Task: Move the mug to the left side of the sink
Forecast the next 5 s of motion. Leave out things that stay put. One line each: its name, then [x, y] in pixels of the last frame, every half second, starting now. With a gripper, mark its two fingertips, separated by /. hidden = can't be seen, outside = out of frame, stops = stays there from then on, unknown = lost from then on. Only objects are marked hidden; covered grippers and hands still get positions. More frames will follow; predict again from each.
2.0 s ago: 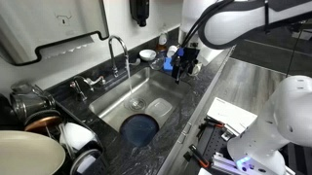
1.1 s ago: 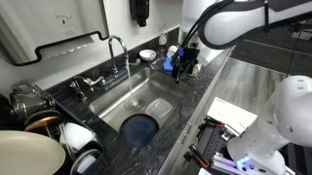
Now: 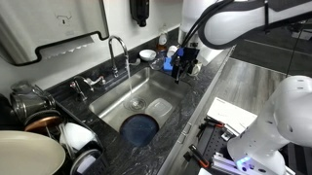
gripper: [188, 72]/[177, 82] [182, 66]/[172, 76] [189, 66]/[180, 75] [203, 68]/[191, 73] [208, 72]/[194, 76] [207, 72]/[193, 75] [206, 66]/[191, 68] [202, 67]/[188, 68] [207, 69]/[194, 71] [204, 70]/[195, 71] [198, 72]/[195, 72]

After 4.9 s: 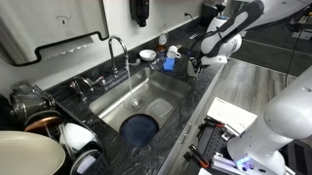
cream mug: [193, 67] [191, 67] [184, 62] [172, 61] [159, 69] [152, 74] [147, 83] [146, 84] [140, 86] [126, 89] [112, 93]
gripper: [198, 71]/[195, 72] [196, 71]/[194, 72] [193, 66]/[191, 67] [182, 62]/[180, 63] [168, 65]/[167, 67] [161, 68]/[160, 70] [154, 77]/[155, 79] [154, 78]/[155, 80] [150, 79]/[151, 81] [134, 83]/[136, 85] [121, 84]/[123, 86]

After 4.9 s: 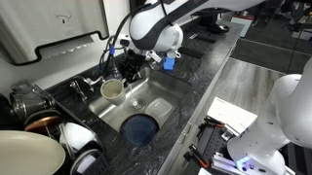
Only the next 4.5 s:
cream mug: [114, 92] [101, 100] [93, 107] [96, 111] [102, 114] [90, 114] [83, 114] [80, 112] stops
gripper: [123, 84]/[125, 86] [106, 91]/[109, 93] [102, 98]/[105, 99] [103, 102]/[106, 103] [108, 104]/[111, 104] [100, 103]/[103, 105] [97, 106]/[98, 108] [91, 103]/[95, 111] [87, 100]/[94, 112] [92, 110]/[99, 123]

